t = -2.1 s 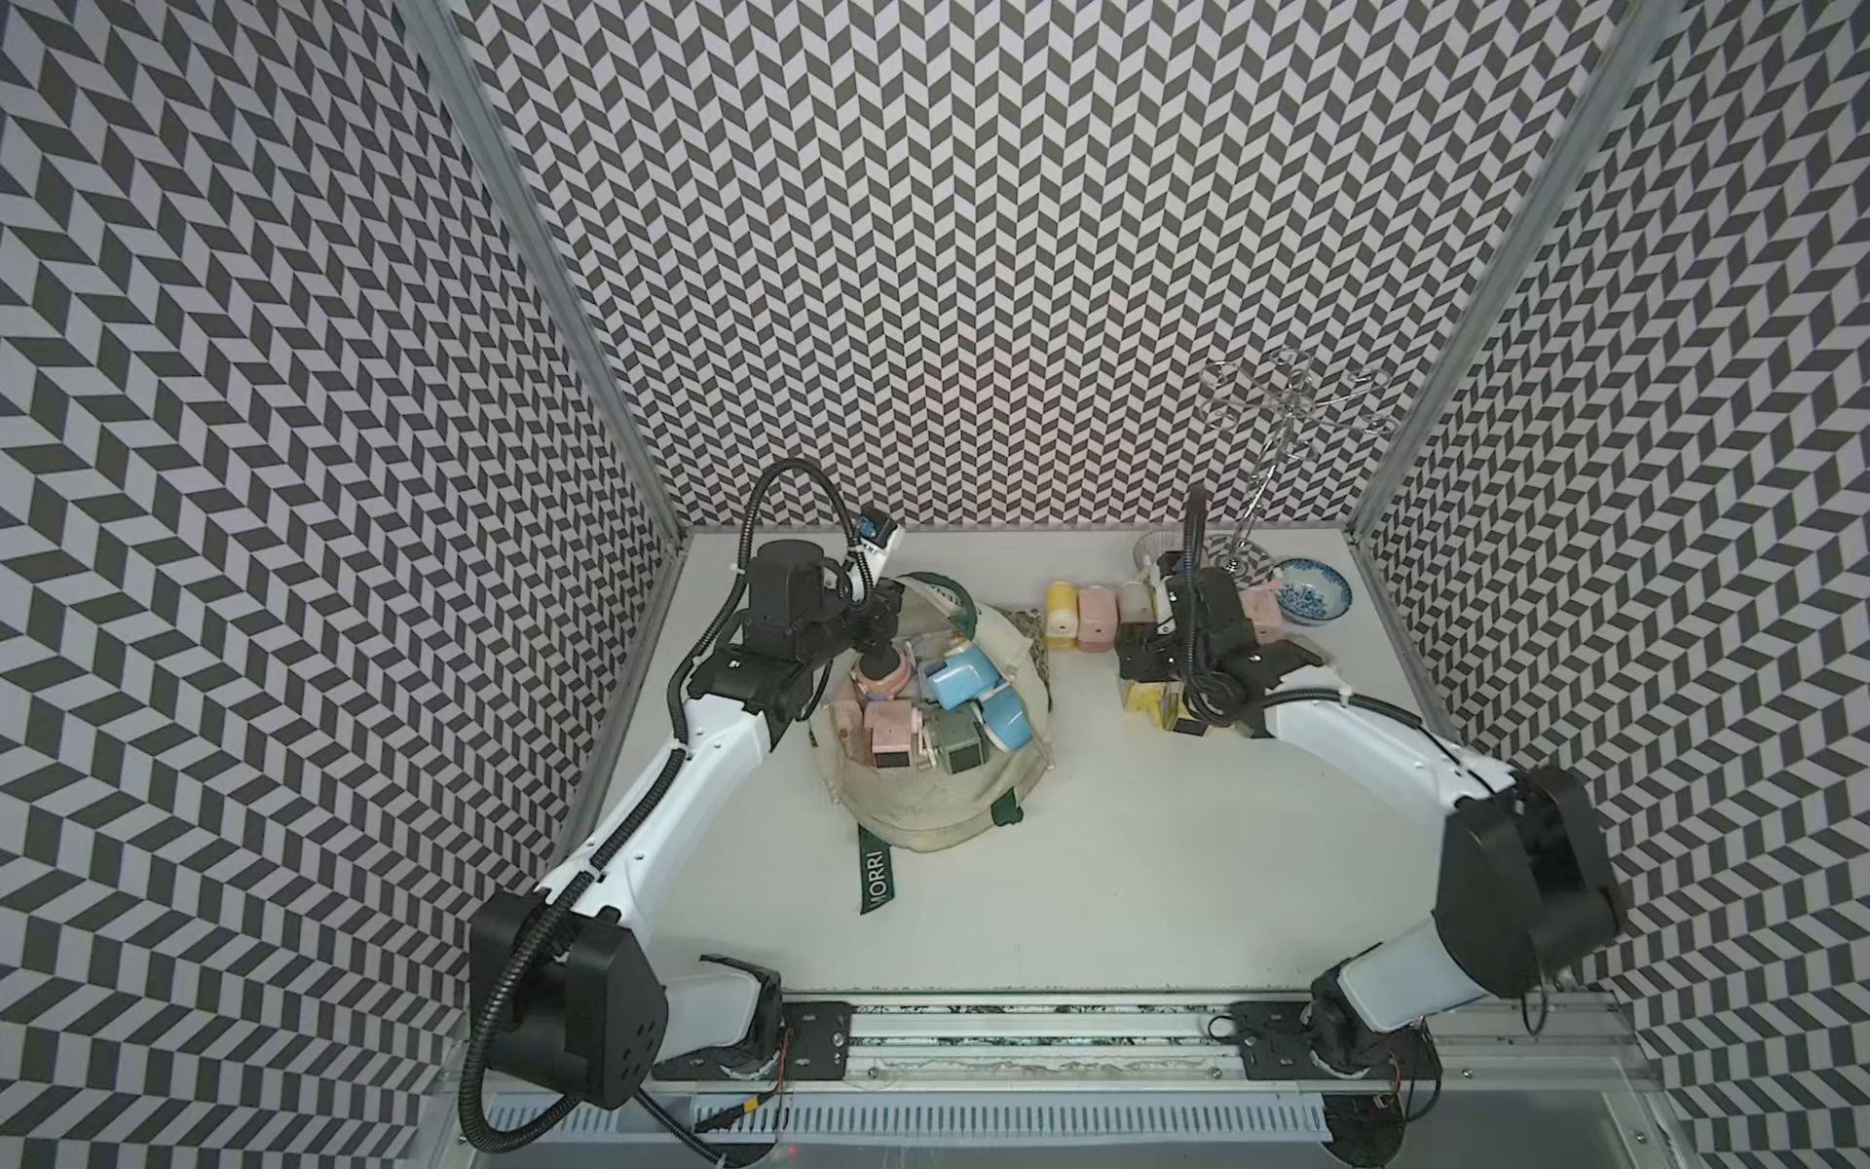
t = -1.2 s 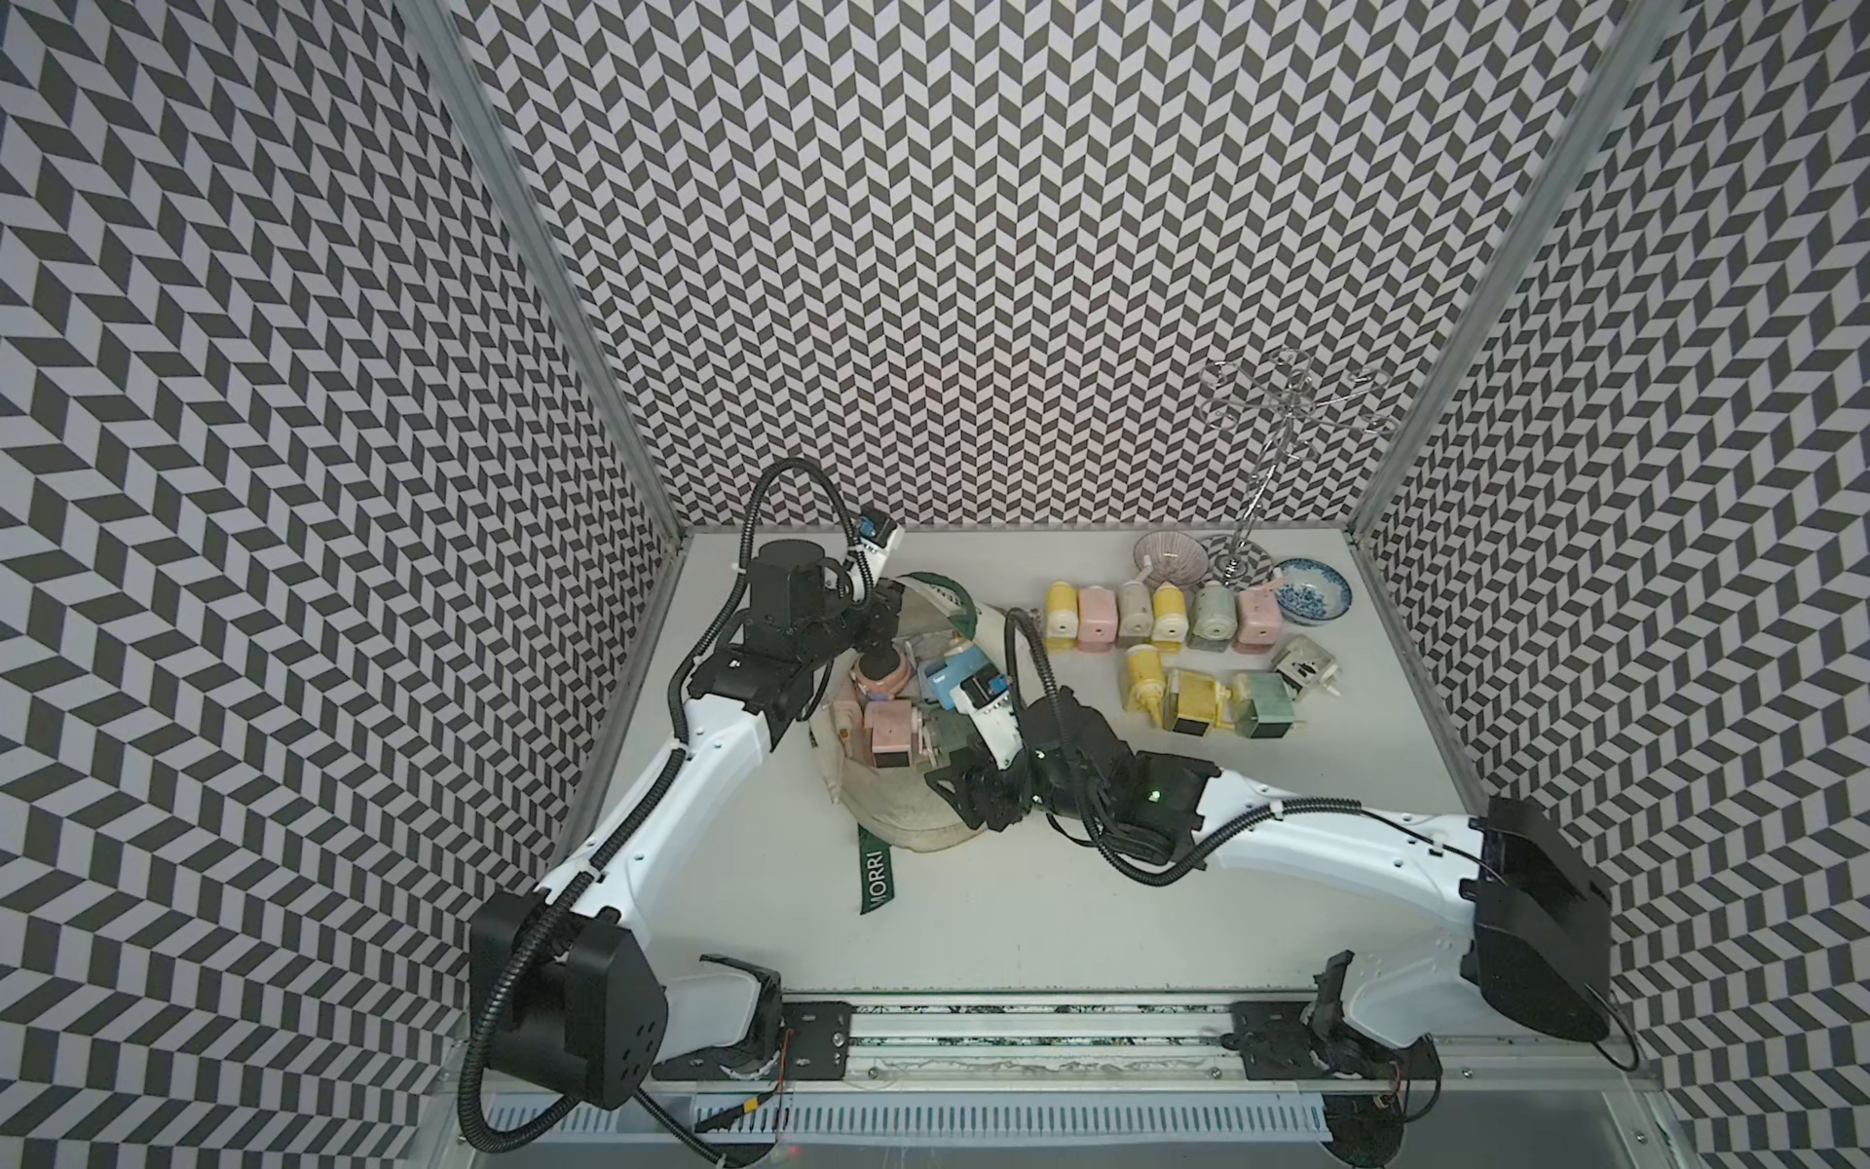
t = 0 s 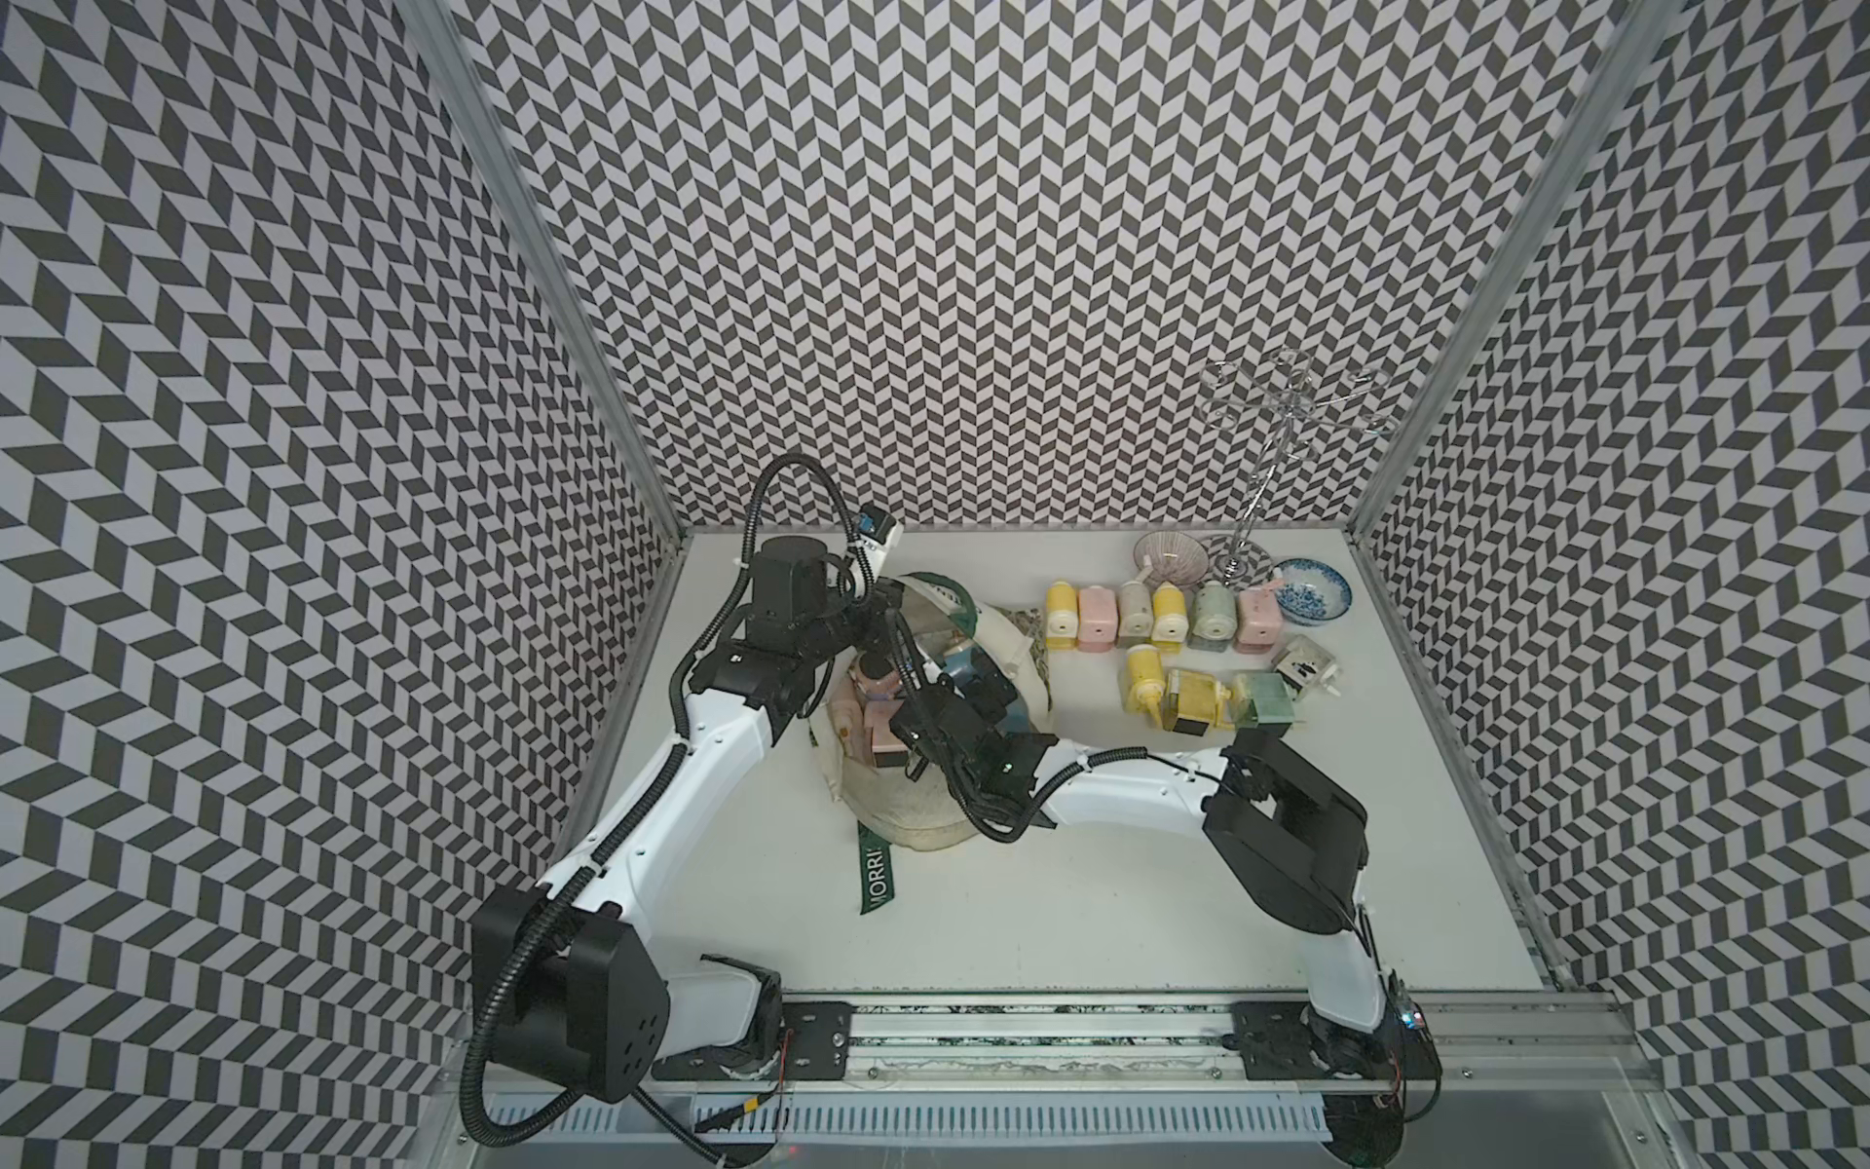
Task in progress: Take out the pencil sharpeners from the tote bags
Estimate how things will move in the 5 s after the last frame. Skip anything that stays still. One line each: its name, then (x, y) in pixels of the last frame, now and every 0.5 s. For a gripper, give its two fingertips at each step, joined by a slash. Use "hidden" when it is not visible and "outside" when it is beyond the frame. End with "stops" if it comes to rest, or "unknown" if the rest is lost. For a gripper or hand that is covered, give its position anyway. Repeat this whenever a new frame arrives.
blue pencil sharpener: (964, 678) hidden hidden (891, 748) (895, 770) (901, 780) (910, 798) (909, 804) hidden (941, 801) hidden
right gripper: (897, 736)/(926, 701) (901, 719)/(930, 683) (874, 757)/(897, 722) (874, 777)/(906, 745) (884, 796)/(916, 760) (888, 801)/(909, 762) (872, 810)/(864, 762) (875, 815)/(870, 772) (898, 823)/(887, 778) (914, 822)/(898, 773) (915, 822)/(897, 775)

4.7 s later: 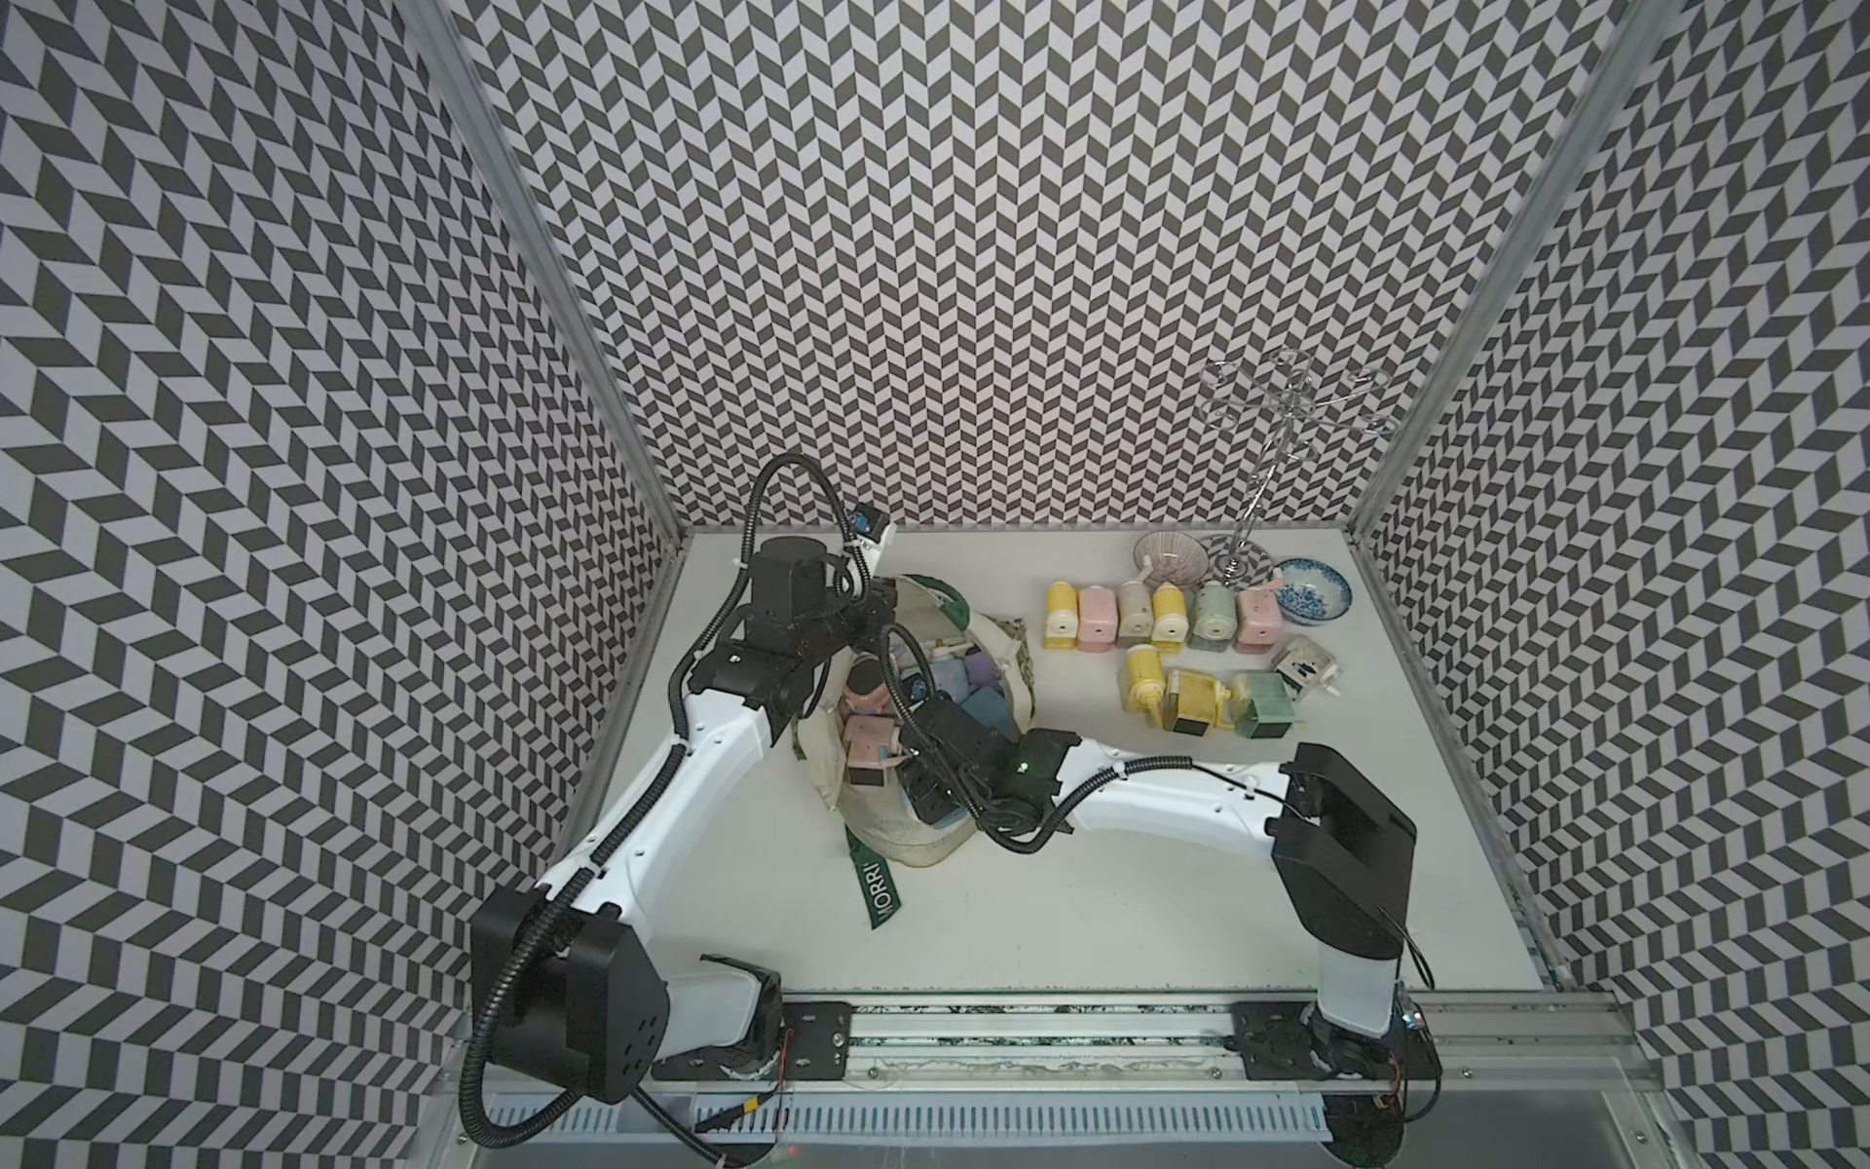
blue pencil sharpener: (941, 801) hidden hidden hidden hidden hidden (985, 761) (1082, 690) (1115, 659) (1087, 666) hidden
pink pencil sharpener: (868, 748) (872, 748) (881, 748) (896, 750) (905, 753) stops
right gripper: (920, 821)/(903, 772) (912, 823)/(892, 778) (902, 826)/(878, 782) (911, 834)/(885, 790) (935, 834)/(910, 791) (959, 827)/(937, 785) (989, 812)/(961, 777) (1093, 752)/(1051, 711) (1119, 695)/(1089, 656) (1076, 692)/(1057, 659) (1063, 690)/(1053, 651)

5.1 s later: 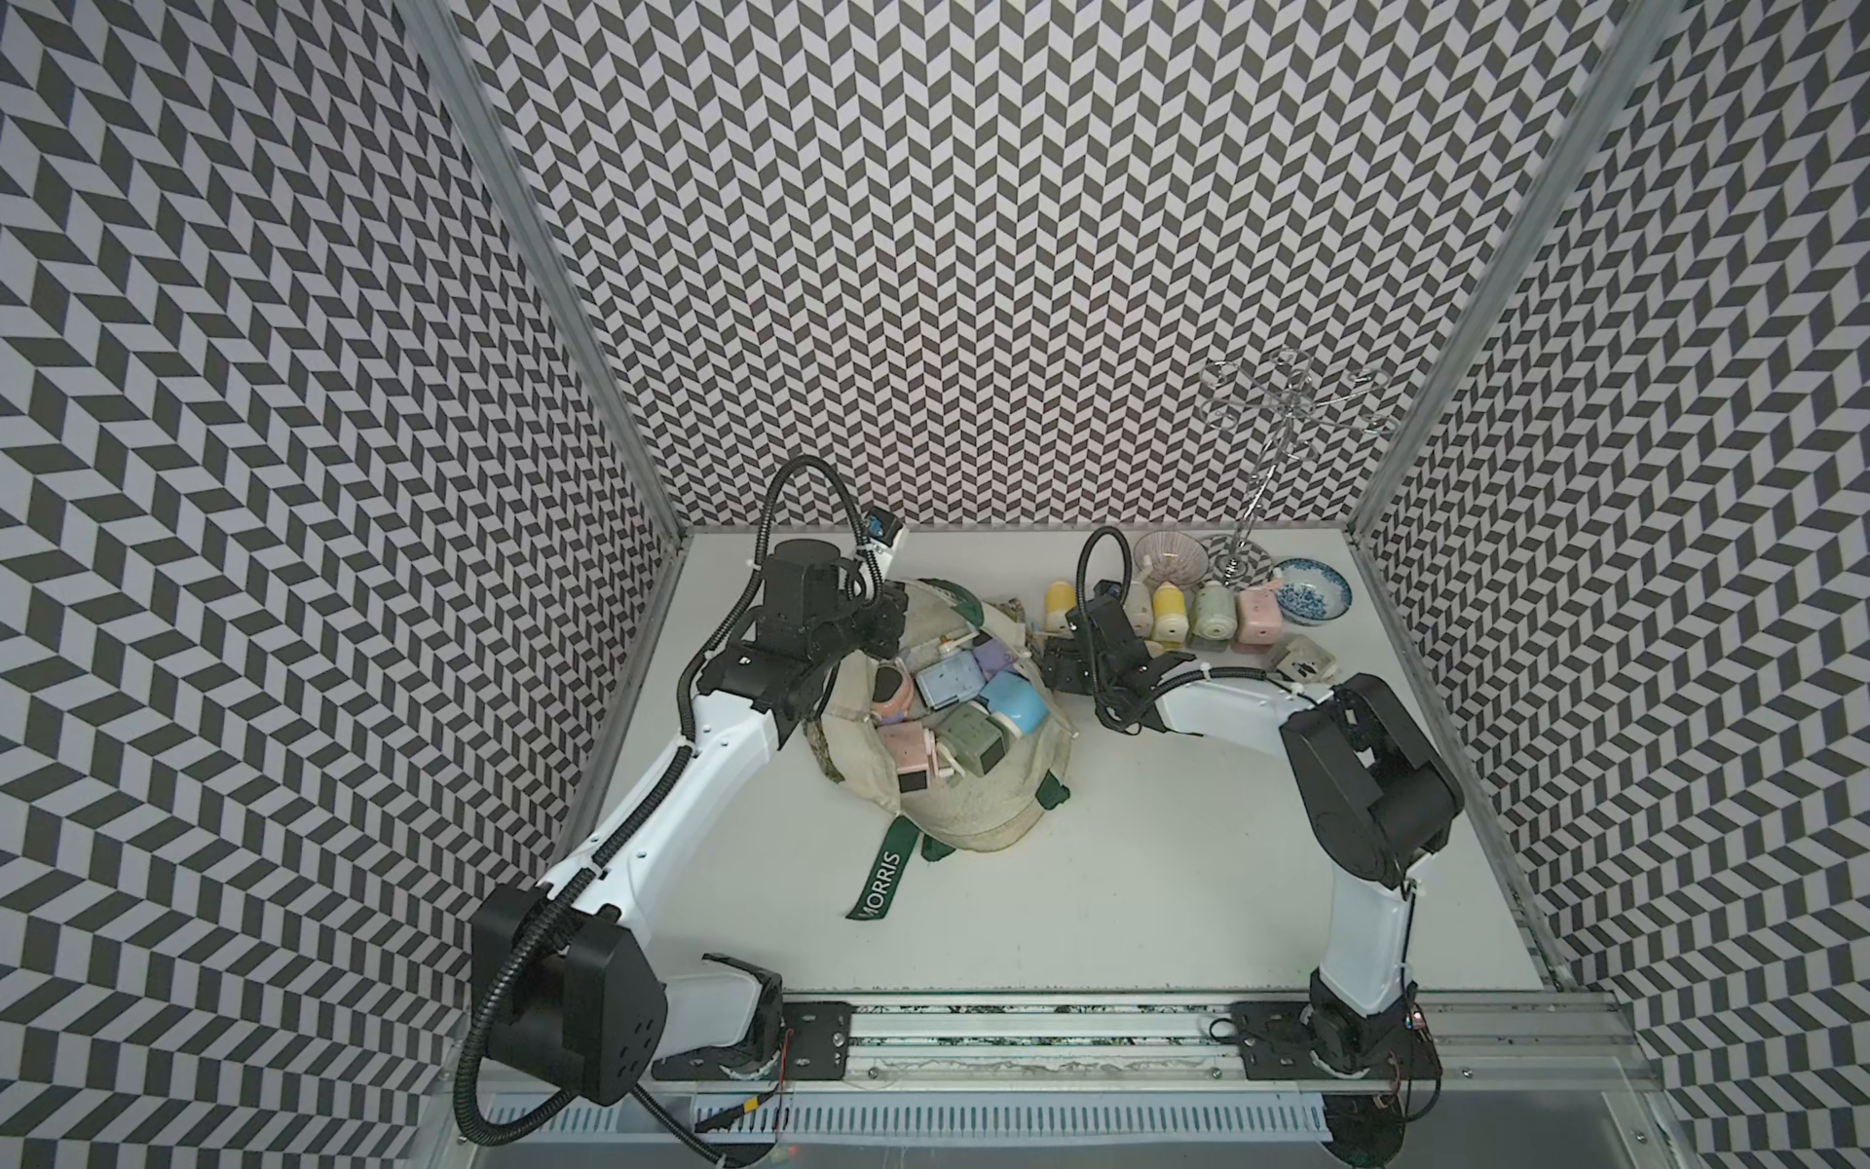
right gripper: (1061, 690)/(1052, 649) (1059, 690)/(1050, 647) (1063, 693)/(1052, 643) (1055, 766)/(1025, 720) (1008, 818)/(968, 776) (967, 818)/(941, 774) (948, 793)/(945, 745) (944, 780)/(947, 734) (946, 787)/(949, 740) (954, 789)/(952, 742) (967, 792)/(953, 751)

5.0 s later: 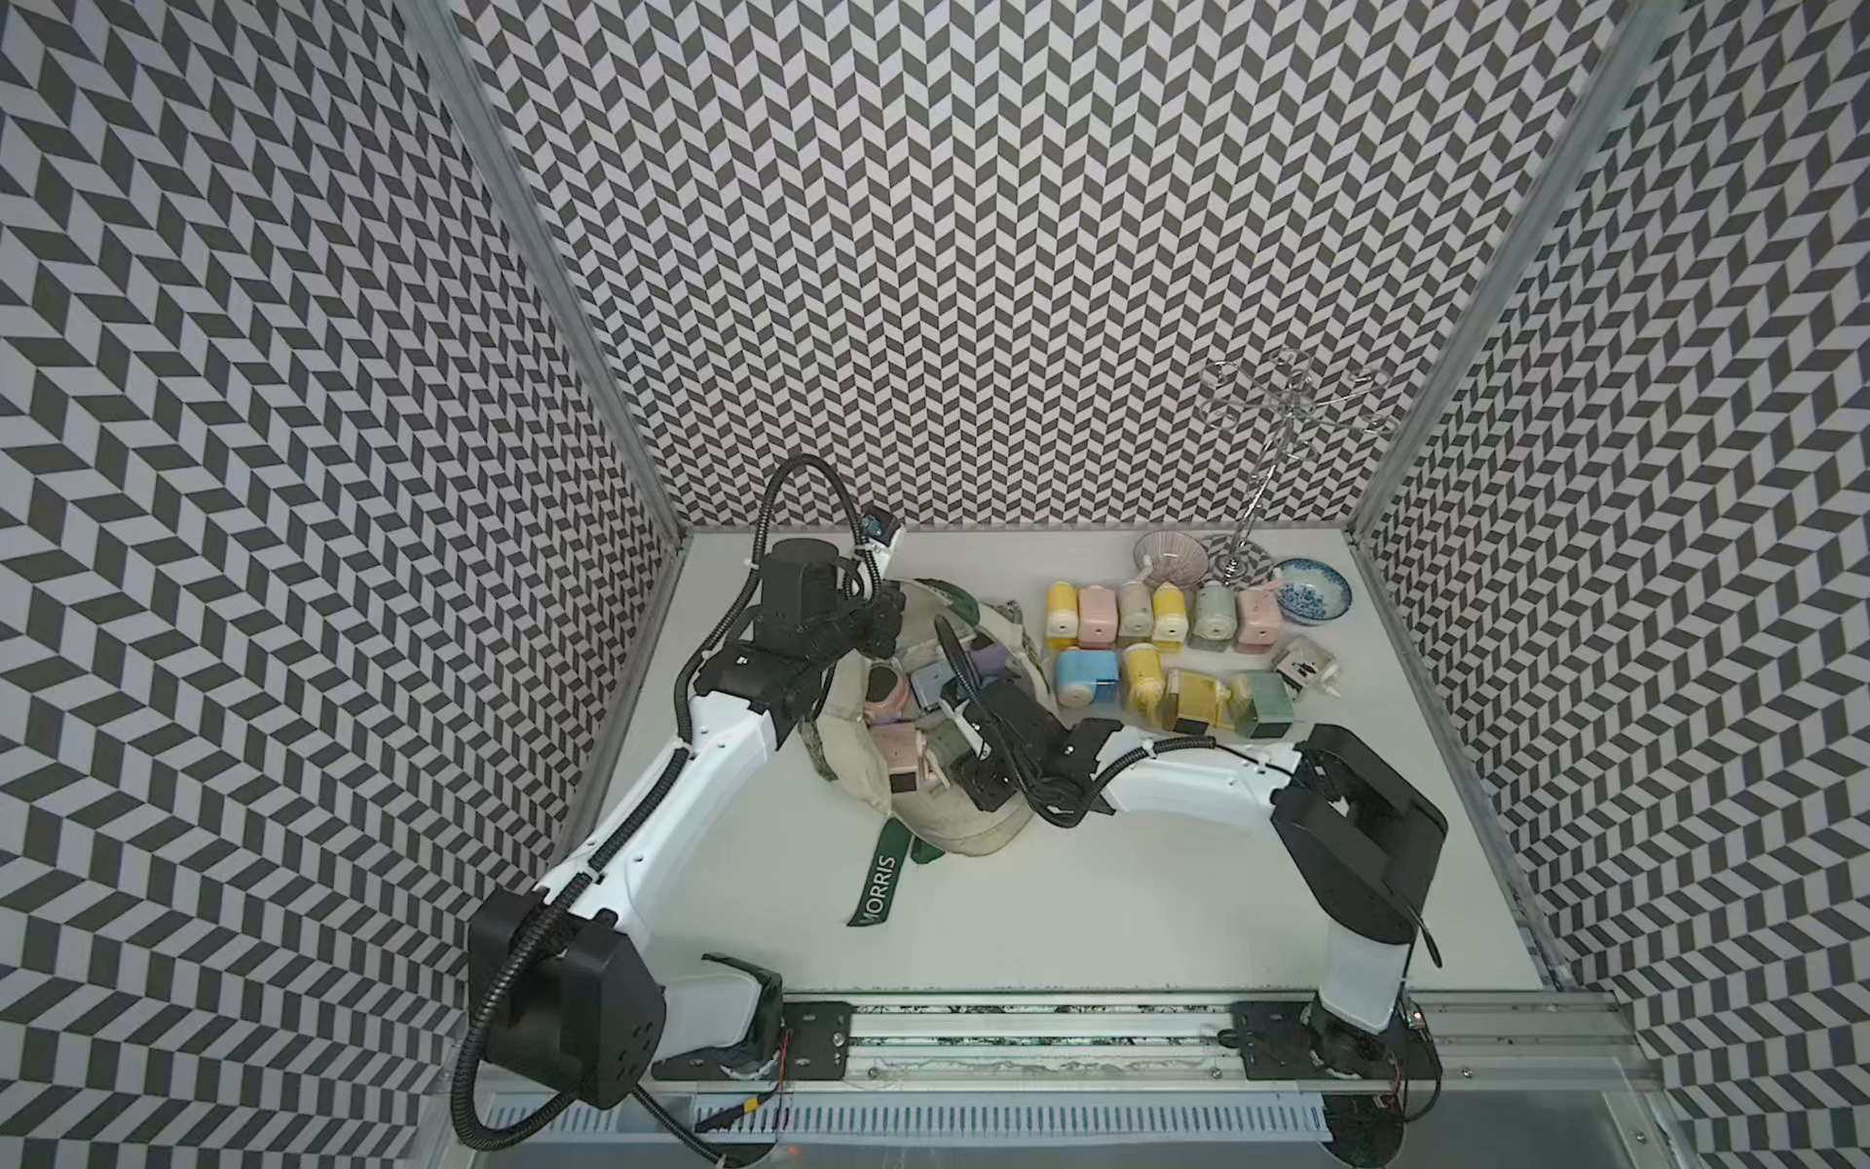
cream tote bag with green handles: (932, 719) (926, 716) (894, 704) (885, 698) (882, 696) (882, 696) (882, 696) (888, 701) (900, 707) (885, 704) (900, 724)
green pencil sharpener: (955, 748) (967, 739) (1026, 675) (1055, 669) (1034, 696) stops
pink pencil sharpener: (900, 760) (897, 757) (871, 751) (865, 748) (862, 745) (862, 745) (862, 745) (862, 748) (856, 751) stops
grey-blue pencil sharpener: (941, 681) (941, 681) (888, 672) (874, 672) stops
purple pencil sharpener: (988, 660) (985, 663) (926, 640) (912, 634) (906, 631) (906, 631) (906, 628) (912, 625) (920, 643) (909, 637) hidden
pink sharpener with dark round cap: (885, 696) (882, 696) (844, 698) (833, 696) (830, 696) (830, 696) (830, 696) (833, 696) (830, 704) (818, 704) hidden
left gripper: (879, 652)/(888, 652) (877, 652)/(885, 652) (833, 649)/(841, 649) (815, 646)/(824, 646) (809, 646)/(818, 646) (809, 646)/(818, 646) (815, 649)/(824, 649) (833, 660)/(841, 660) (827, 690)/(836, 693) (804, 681)/(812, 684) (821, 720)/(829, 723)
right gripper: (967, 792)/(953, 751) (999, 798)/(973, 763) (1046, 745)/(1017, 710) (1061, 722)/(1046, 687) (1023, 734)/(1011, 696) (1026, 731)/(1017, 684) (1020, 719)/(1014, 672) (1122, 725)/(1099, 663) (1110, 763)/(1075, 704) (1096, 798)/(1049, 745) (1047, 859)/(988, 816)

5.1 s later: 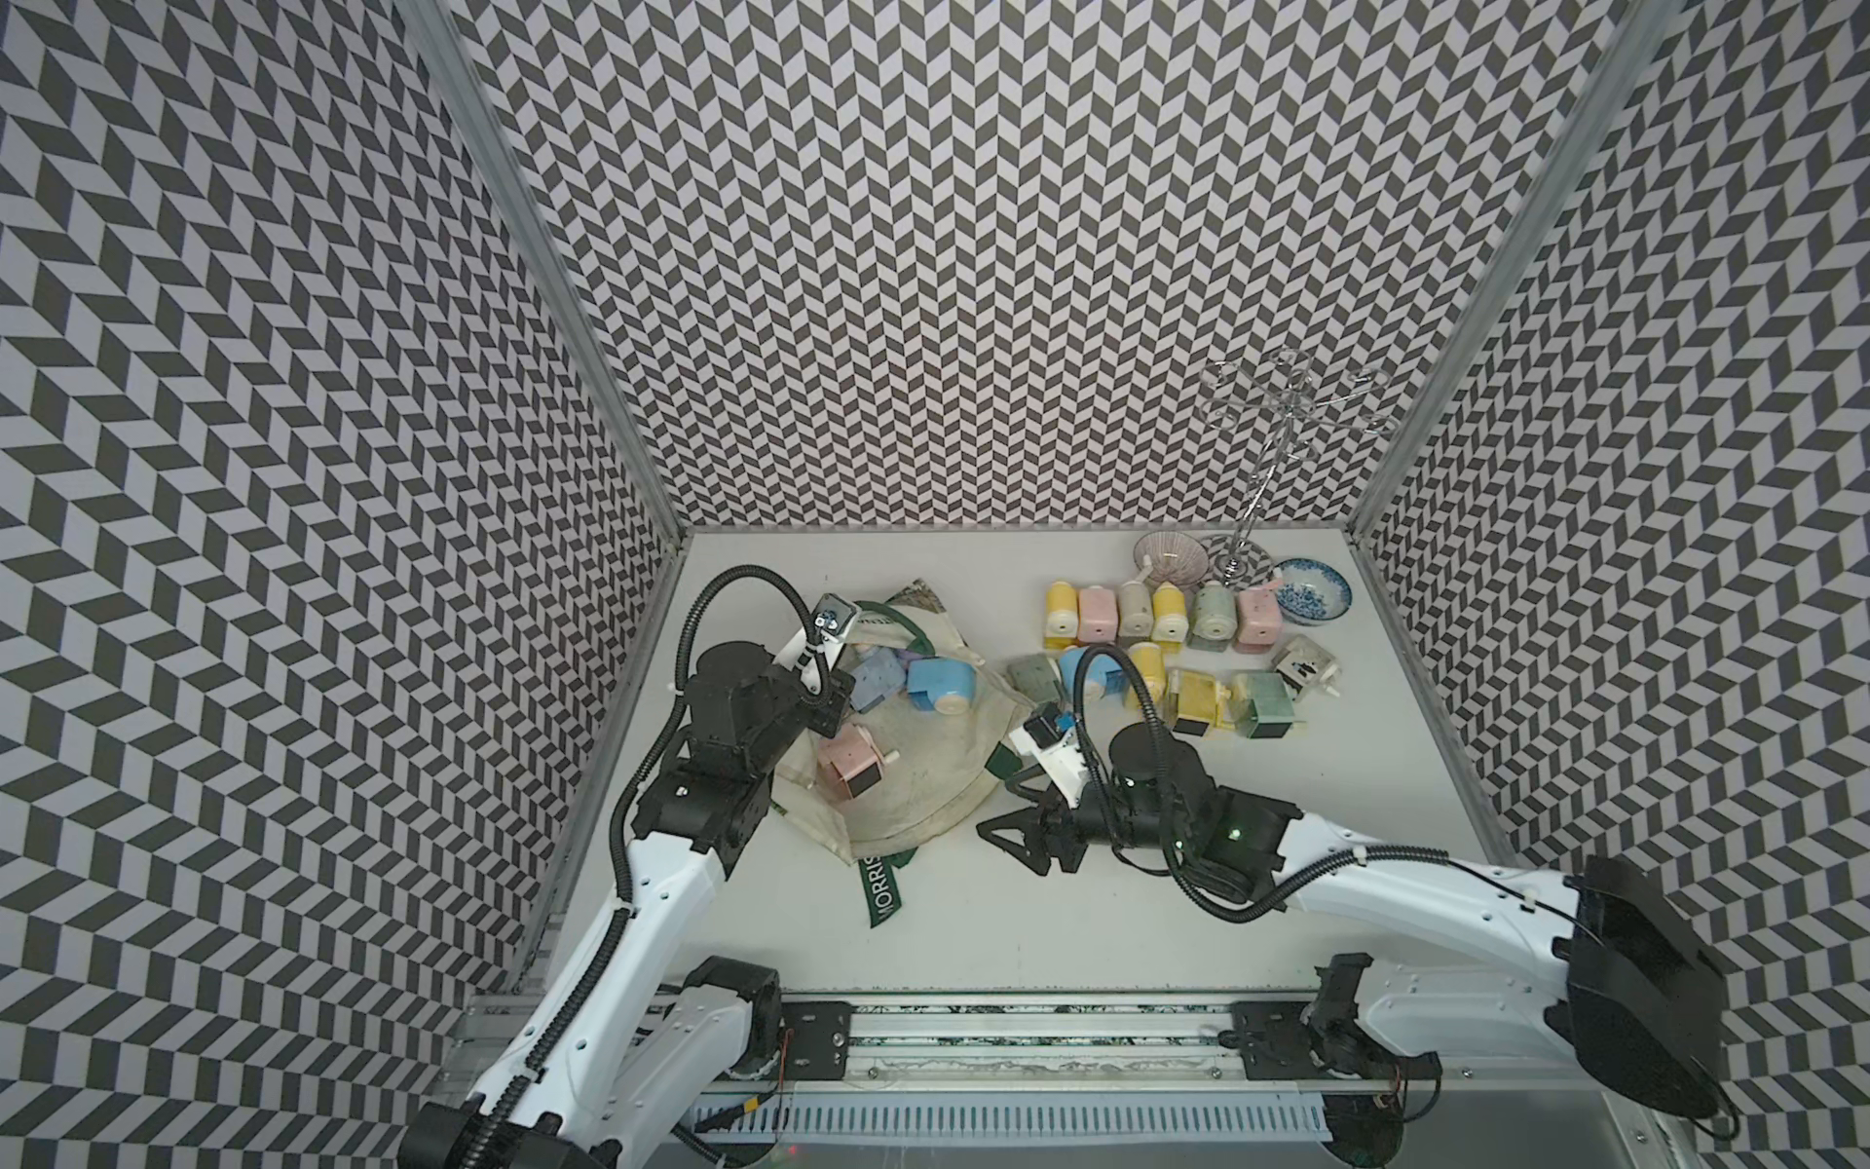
pink pencil sharpener: (850, 763) (850, 772) (850, 772) (844, 772) (850, 777) (905, 796) (1028, 764) (1189, 707) hidden hidden hidden
right gripper: (1037, 871)/(976, 830) (929, 891)/(879, 853) (868, 856)/(841, 815) (839, 824)/(824, 780) (860, 827)/(835, 789) (914, 854)/(882, 816) (1028, 826)/(1000, 783) (1170, 766)/(1158, 720) (1268, 756)/(1278, 721) (1300, 759)/(1310, 722) (1306, 760)/(1315, 719)

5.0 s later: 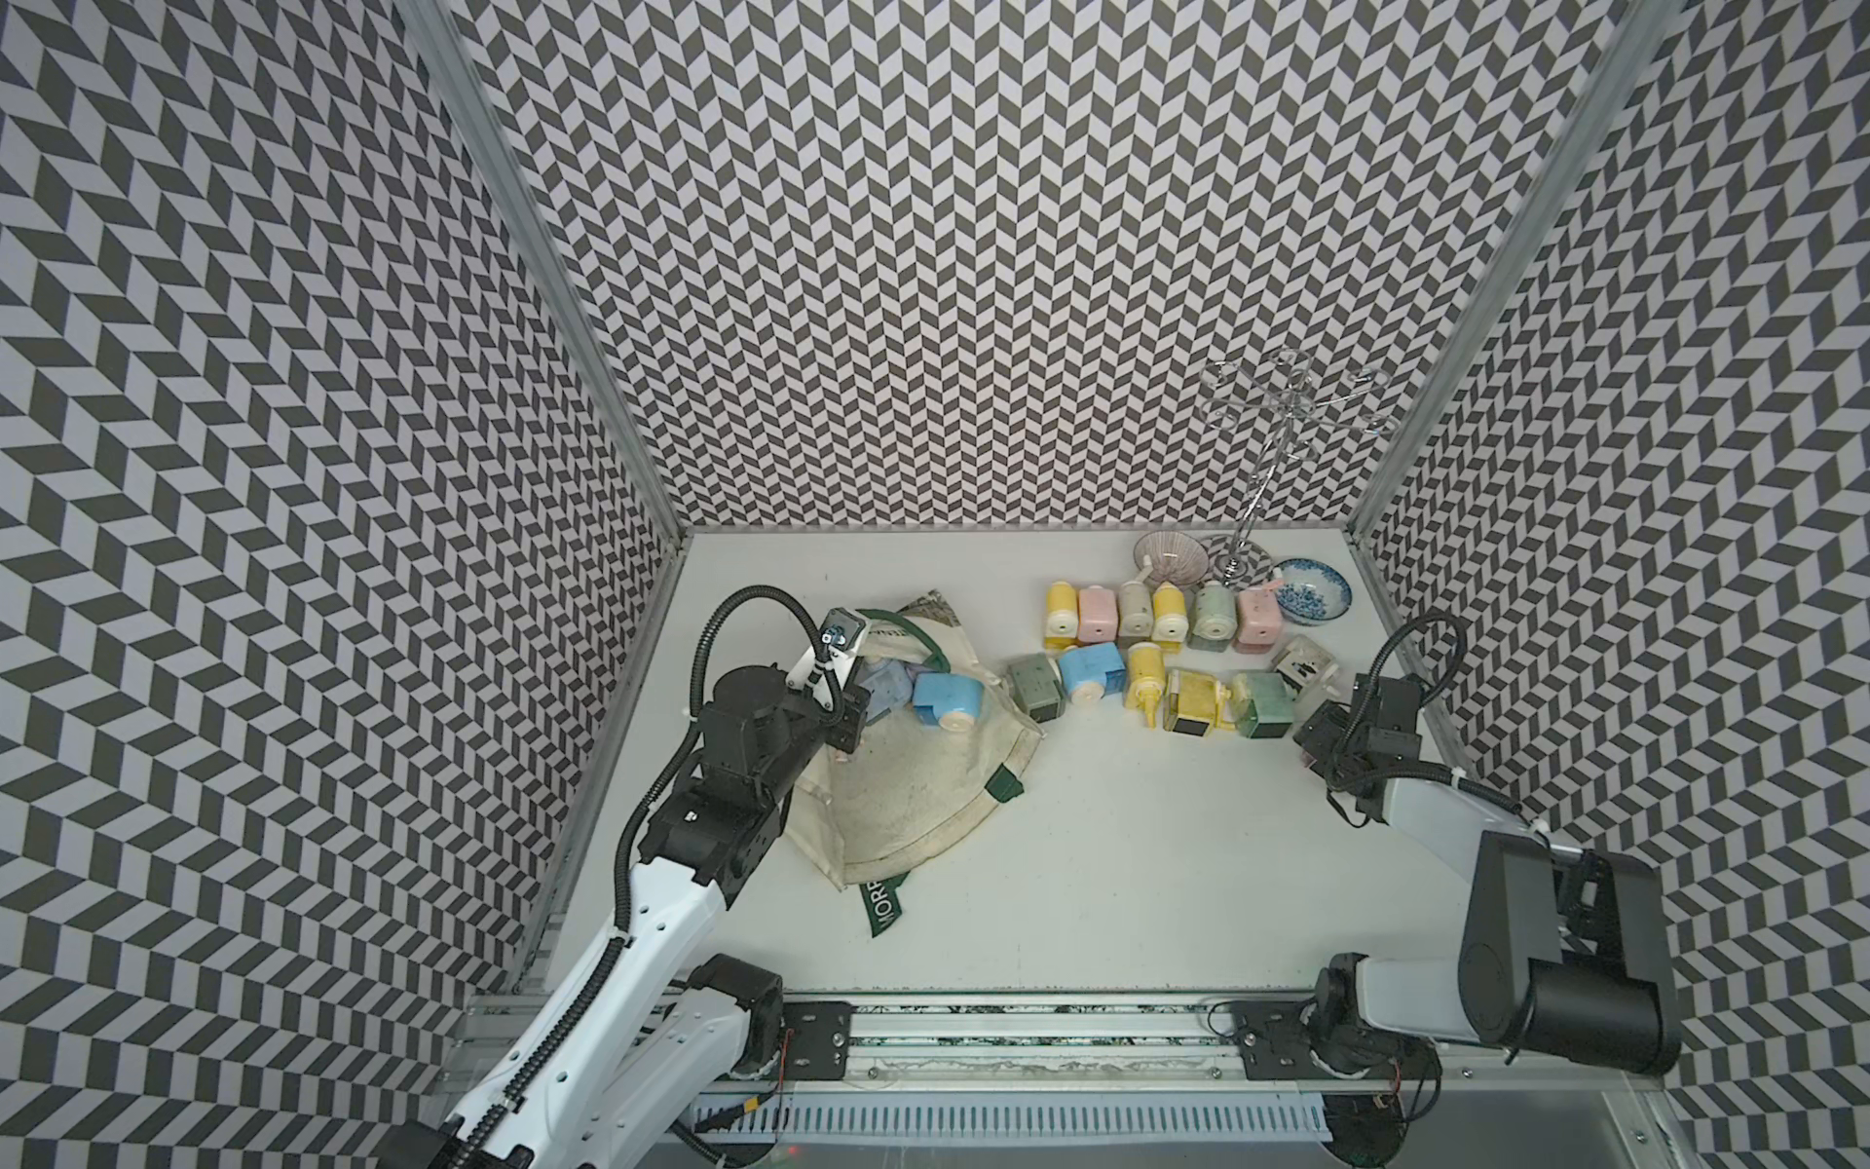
right gripper: (1306, 760)/(1315, 719) (1306, 777)/(1294, 731) (1321, 757)/(1306, 713) (1216, 765)/(1189, 709) (1136, 810)/(1092, 749) (1048, 890)/(993, 841) (929, 929)/(879, 884) (866, 875)/(839, 826) (838, 820)/(839, 773) (837, 798)/(850, 751) (841, 798)/(853, 751)

